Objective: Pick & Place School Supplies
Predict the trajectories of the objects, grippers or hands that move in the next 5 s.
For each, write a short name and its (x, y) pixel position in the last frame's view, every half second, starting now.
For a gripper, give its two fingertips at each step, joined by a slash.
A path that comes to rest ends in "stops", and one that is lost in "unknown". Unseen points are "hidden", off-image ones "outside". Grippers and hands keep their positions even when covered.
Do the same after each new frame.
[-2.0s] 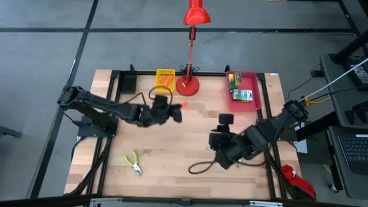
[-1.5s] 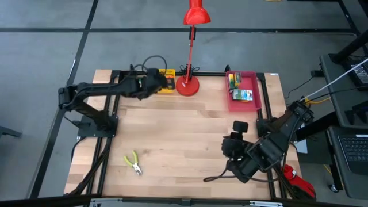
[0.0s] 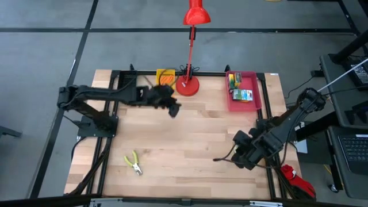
pliers with yellow-green handles: hidden hidden (239, 156) (239, 156) (239, 157) (234, 156) (230, 154) (230, 154) (230, 154) (231, 154) hidden
robot's left gripper: (177, 99)/(181, 103) (181, 124)/(184, 130) (182, 133)/(185, 139) (184, 134)/(186, 141) (185, 136)/(186, 142) (184, 136)/(186, 143) (179, 139)/(182, 144) (180, 143)/(182, 149) (180, 147)/(182, 152) (178, 151)/(180, 157) (174, 146)/(177, 151)
robot's right gripper: (236, 149)/(238, 146) (243, 148)/(245, 145) (242, 148)/(246, 147) (242, 151)/(246, 150) (243, 150)/(246, 149) (238, 148)/(241, 148) (227, 139)/(229, 138) (230, 145)/(235, 143) (229, 149)/(234, 146) (225, 145)/(226, 145) (204, 133)/(205, 132)

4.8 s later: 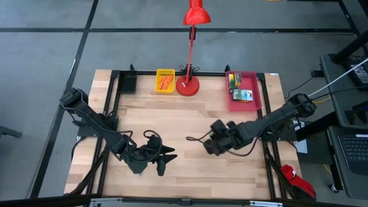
pliers with yellow-green handles: hidden (200, 139) (198, 142) (197, 143) (195, 142) (194, 142) (193, 141) (191, 140) (179, 116) hidden hidden
robot's left gripper: (175, 150)/(178, 155) (185, 142)/(187, 148) (189, 139)/(189, 149) (189, 141)/(189, 150) (190, 137)/(189, 147) (190, 139)/(190, 146) (190, 141)/(190, 143) (190, 142)/(190, 143) (184, 115)/(184, 116) (171, 85)/(172, 86) (141, 71)/(142, 71)
robot's right gripper: (213, 137)/(214, 136) (196, 134)/(196, 132) (195, 137)/(196, 136) (194, 137)/(194, 135) (191, 137)/(192, 136) (190, 136)/(191, 134) (189, 136)/(190, 134) (185, 137)/(188, 130) (197, 131)/(200, 126) (219, 139)/(222, 134) (236, 147)/(239, 142)

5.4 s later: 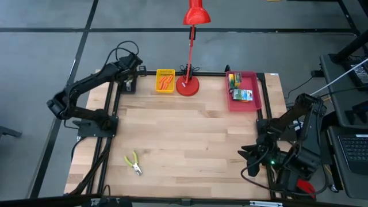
robot's left gripper: (132, 72)/(133, 72) (131, 74)/(131, 74) (135, 70)/(136, 70) (138, 69)/(139, 68) (128, 62)/(129, 61) (129, 63)/(130, 63) (131, 68)/(132, 68) (136, 74)/(136, 74) (135, 78)/(137, 78) (133, 76)/(137, 74) (148, 106)/(152, 106)

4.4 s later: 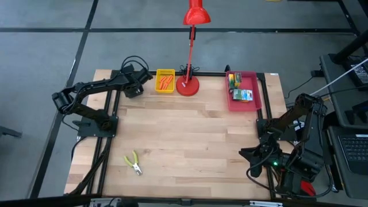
pliers with yellow-green handles: (134, 163) (134, 163) (134, 163) (134, 163) (134, 163) hidden hidden hidden hidden (132, 162) (146, 159)
robot's left gripper: (132, 76)/(136, 75) (146, 94)/(150, 94) (142, 143)/(144, 144) (134, 160)/(135, 160) (137, 170)/(137, 171) (127, 168)/(127, 168) (136, 163)/(134, 166) (134, 162)/(130, 167) (133, 160)/(130, 165) (131, 162)/(128, 167) (135, 164)/(134, 167)
robot's right gripper: (239, 152)/(241, 149) (239, 151)/(241, 149) (238, 150)/(240, 148) (238, 150)/(240, 148) (238, 153)/(239, 150) (238, 157)/(239, 154) (237, 156)/(239, 154) (237, 157)/(239, 154) (236, 158)/(238, 156) stops

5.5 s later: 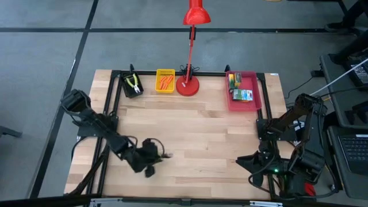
pliers with yellow-green handles: (162, 156) (186, 107) (176, 65) hidden (135, 86) stops
robot's left gripper: (161, 160)/(161, 161) (188, 112)/(188, 113) (182, 67)/(183, 68) (148, 65)/(149, 65) (136, 81)/(138, 81) (136, 83)/(138, 83) (133, 84)/(136, 83) (132, 76)/(137, 76) (163, 98)/(165, 102) (142, 100)/(142, 103) (139, 105)/(140, 108)
robot's right gripper: (236, 160)/(237, 158) (237, 160)/(238, 157) (237, 160)/(238, 157) (237, 159)/(238, 156) (237, 159)/(238, 156) (237, 160)/(238, 157) (237, 160)/(238, 157) (237, 160)/(238, 157) (238, 156)/(239, 153) (242, 158)/(243, 155) (247, 152)/(247, 149)

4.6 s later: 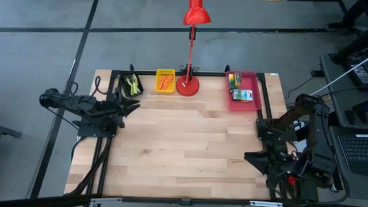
robot's left gripper: (141, 101)/(141, 104) (140, 105)/(140, 108) (145, 108)/(145, 111) (145, 103)/(146, 105) stops
robot's right gripper: (244, 157)/(244, 154) (248, 152)/(247, 148) (248, 149)/(248, 145) (248, 151)/(248, 147) (243, 158)/(244, 154) (246, 173)/(243, 169) (233, 147)/(232, 143) (232, 133)/(231, 129) (235, 134)/(234, 130) stops

